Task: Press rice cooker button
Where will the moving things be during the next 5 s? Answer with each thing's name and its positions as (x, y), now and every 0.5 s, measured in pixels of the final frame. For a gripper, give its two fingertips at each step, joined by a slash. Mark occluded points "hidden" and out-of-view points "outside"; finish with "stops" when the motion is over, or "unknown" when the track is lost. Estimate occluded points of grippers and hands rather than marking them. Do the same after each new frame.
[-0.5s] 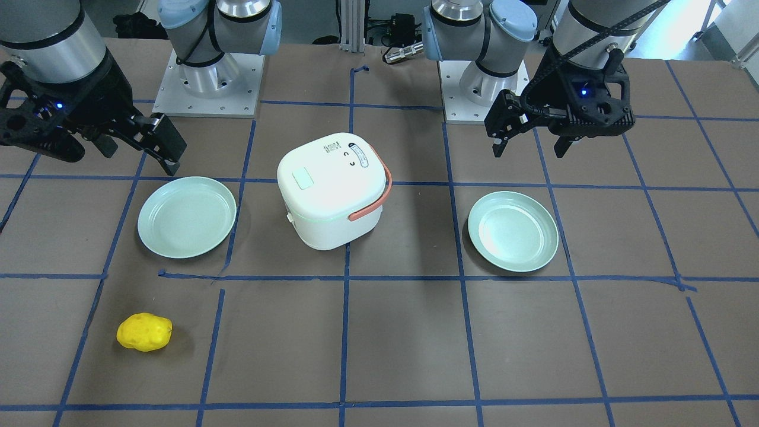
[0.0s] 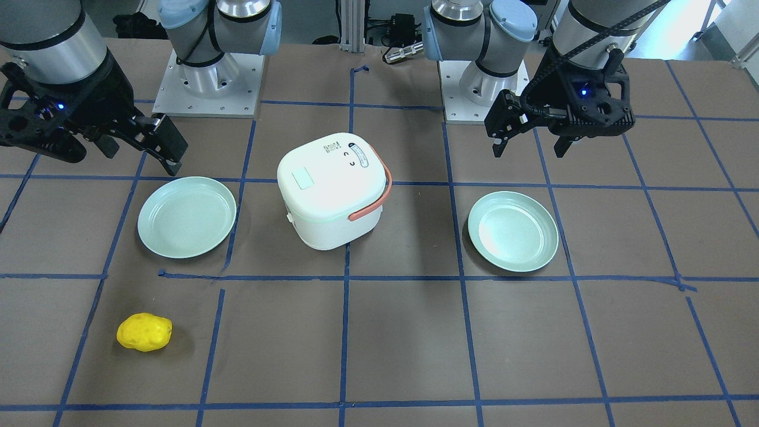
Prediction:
robot's right gripper: (174, 169)/(117, 153) (175, 172)/(119, 156) (175, 172)/(119, 156) (174, 173)/(118, 156) (174, 175)/(118, 158) (213, 170)/(165, 160) (255, 162)/(255, 162) (285, 169)/(285, 169) (297, 176)/(297, 176) stops

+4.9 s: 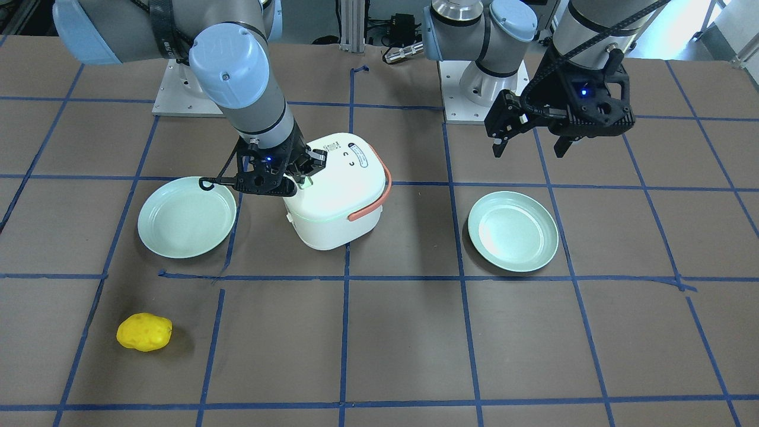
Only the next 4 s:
white rice cooker lid: (332, 172) (346, 154) (360, 136) (370, 123) stops
robot's right gripper: (300, 177)/(300, 177) (306, 176)/(305, 176) (320, 174)/(283, 170) (273, 187)/(219, 176) (199, 193)/(142, 178) (196, 171)/(136, 161) (206, 167)/(146, 161) (199, 164)/(139, 157) (200, 163)/(139, 156)

